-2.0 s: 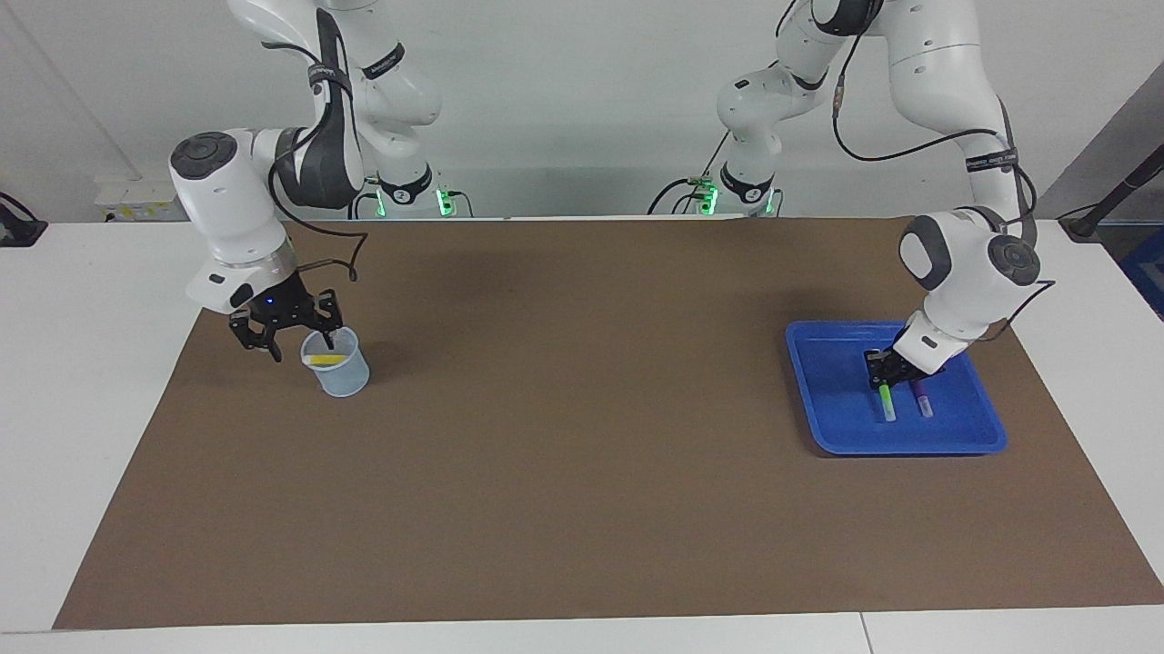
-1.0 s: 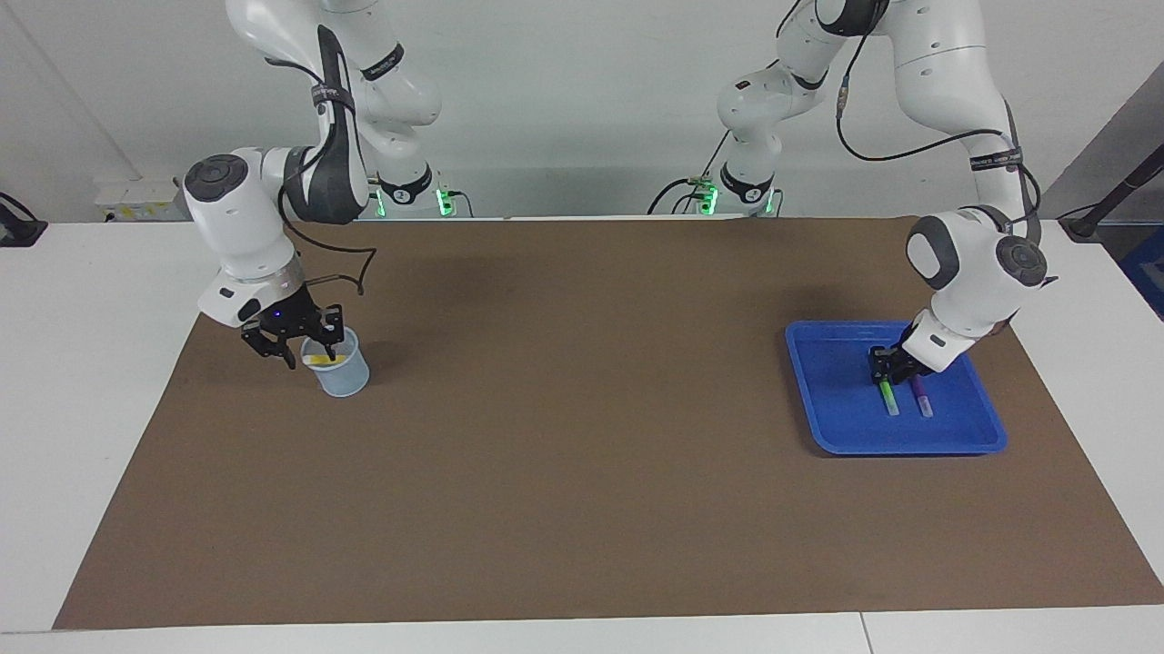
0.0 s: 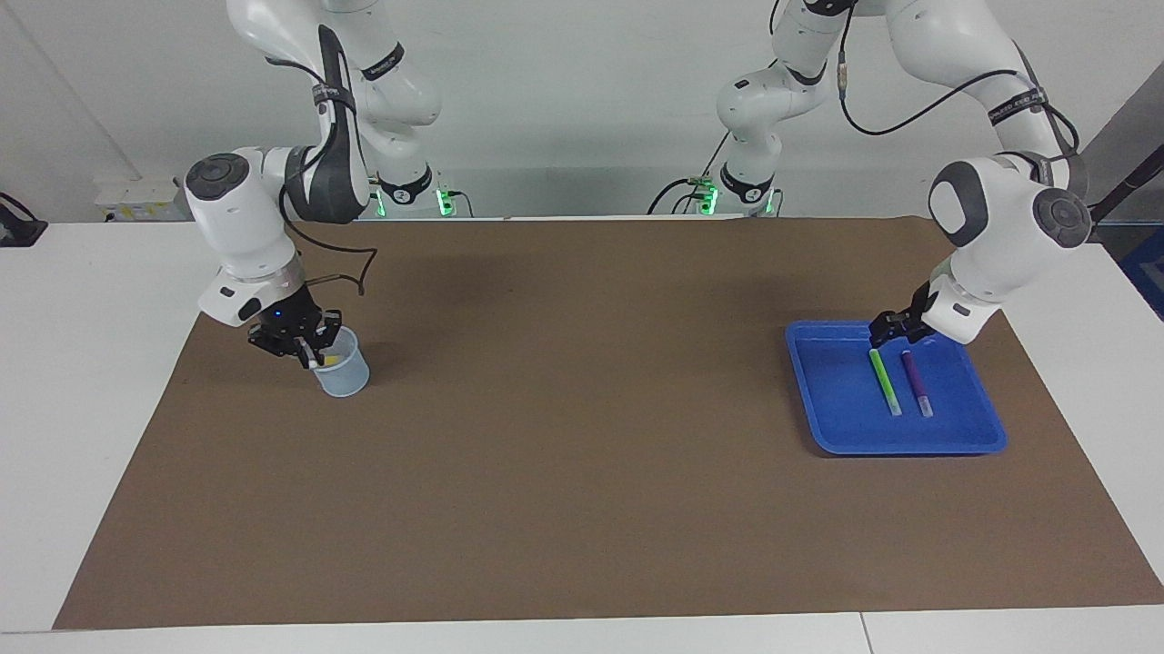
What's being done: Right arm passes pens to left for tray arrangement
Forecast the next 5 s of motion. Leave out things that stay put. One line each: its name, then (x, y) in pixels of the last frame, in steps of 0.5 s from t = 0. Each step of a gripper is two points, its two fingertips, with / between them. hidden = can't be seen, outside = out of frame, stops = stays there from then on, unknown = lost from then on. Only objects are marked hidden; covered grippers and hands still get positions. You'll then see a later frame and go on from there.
yellow pen: (326, 362) (326, 362) (318, 347) (310, 333) (296, 306) (300, 289) (362, 262) (452, 237) (501, 227) (513, 222) (526, 217)
robot's left gripper: (877, 345)/(911, 341) (824, 277)/(858, 265) (716, 234)/(746, 213) (652, 214)/(682, 184) (662, 223)/(686, 189) (669, 232)/(685, 194) (675, 242)/(684, 201) (681, 253)/(677, 210) (626, 238)/(610, 197) (590, 238)/(564, 199) (563, 238)/(536, 199)
robot's right gripper: (308, 365)/(320, 362) (309, 363)/(321, 360) (300, 346)/(311, 343) (291, 328)/(303, 326) (272, 290)/(285, 288) (292, 263)/(305, 261) (360, 246)/(370, 243) (430, 224)/(439, 220) (486, 219)/(493, 216) (501, 211)/(507, 208) (503, 210)/(509, 207)

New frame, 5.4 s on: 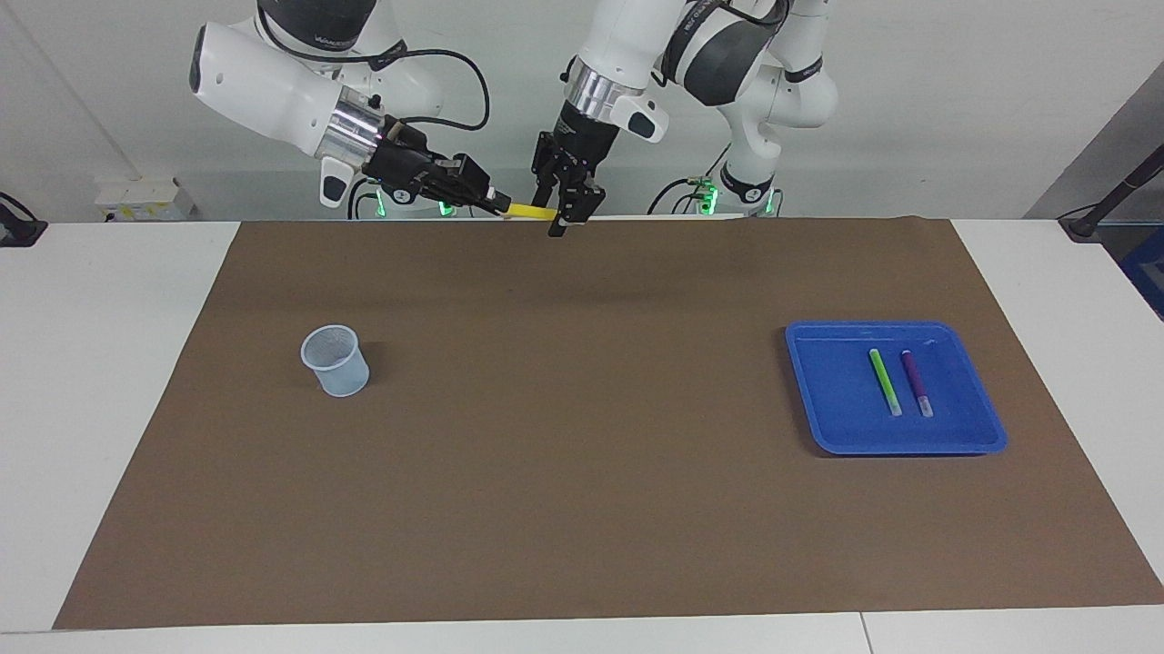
yellow pen: (536, 213) (536, 209) (536, 207) (537, 205) (547, 208) (592, 235) (665, 255) (755, 270) (846, 300) (869, 333) (870, 352)
robot's left gripper: (554, 235)/(535, 207) (543, 224)/(538, 217) (545, 224)/(540, 216) (543, 220)/(538, 213) (544, 224)/(542, 217) (589, 253)/(591, 246) (669, 274)/(673, 267) (776, 286)/(782, 281) (839, 312)/(847, 310) (858, 347)/(867, 347) (863, 367)/(872, 366)
robot's right gripper: (504, 209)/(510, 207) (504, 209)/(510, 207) (505, 208)/(511, 206) (494, 209)/(515, 200) (486, 208)/(515, 195) (448, 232)/(488, 218) (358, 265)/(414, 256) (308, 275)/(370, 272) (289, 275)/(353, 273) (259, 265)/(325, 265) (233, 268)/(300, 268)

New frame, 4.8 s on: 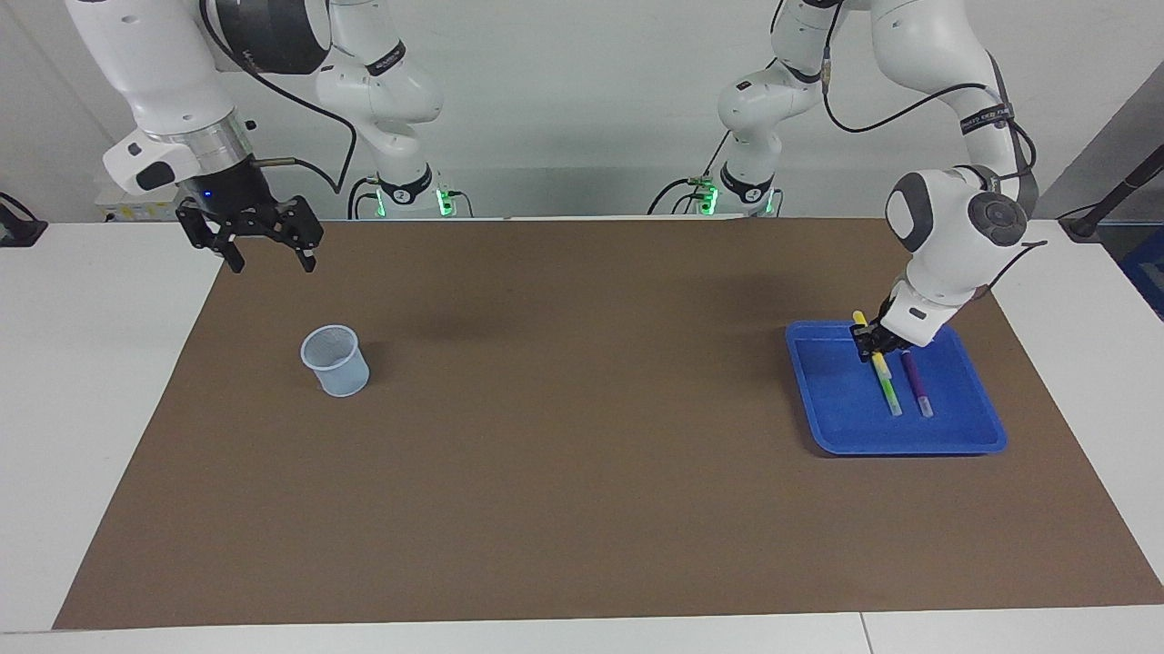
yellow pen: (873, 345) (865, 362) (843, 376) (836, 379) stops
robot's left gripper: (864, 357)/(872, 356) (849, 381)/(858, 380) (833, 388)/(841, 387) (830, 387)/(839, 385) (821, 387)/(848, 382) (834, 380)/(865, 373) (854, 330)/(904, 318) (871, 265)/(924, 249) (900, 230)/(955, 215) (897, 269)/(951, 255) (896, 250)/(951, 237)
robot's right gripper: (241, 268)/(308, 268) (232, 263)/(299, 263) (224, 262)/(291, 263) (218, 251)/(286, 252) (219, 253)/(287, 254) (228, 253)/(296, 253) stops

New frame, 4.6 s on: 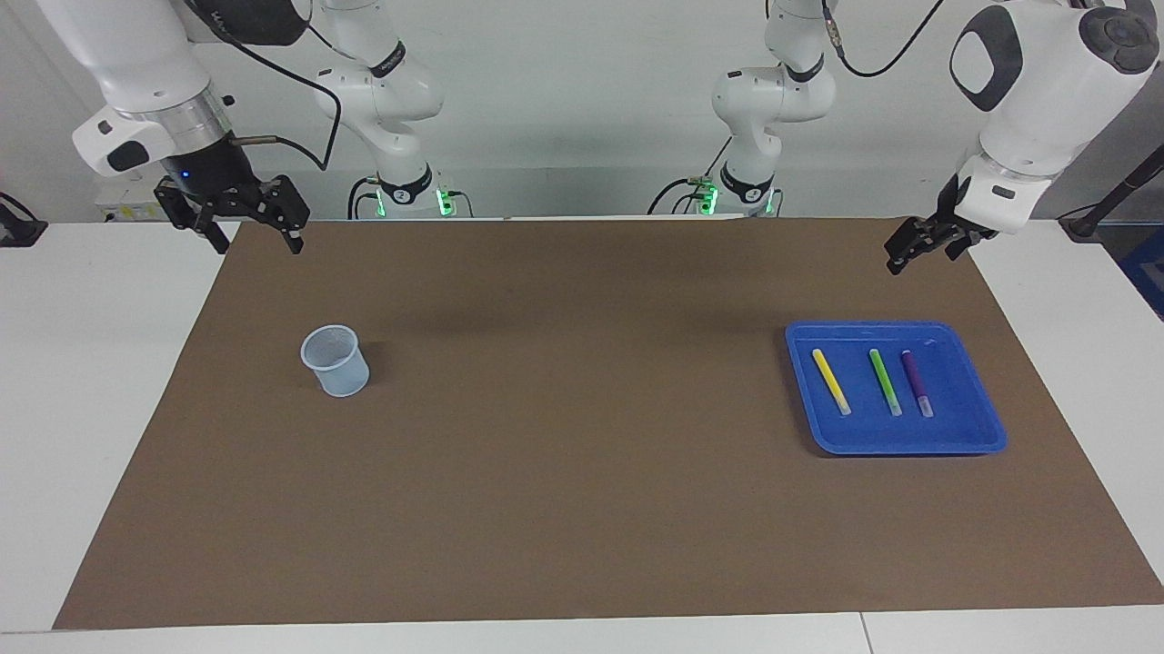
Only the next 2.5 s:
robot's left gripper: (896, 269)/(950, 255) (896, 248)/(951, 236) (898, 239)/(954, 226) stops

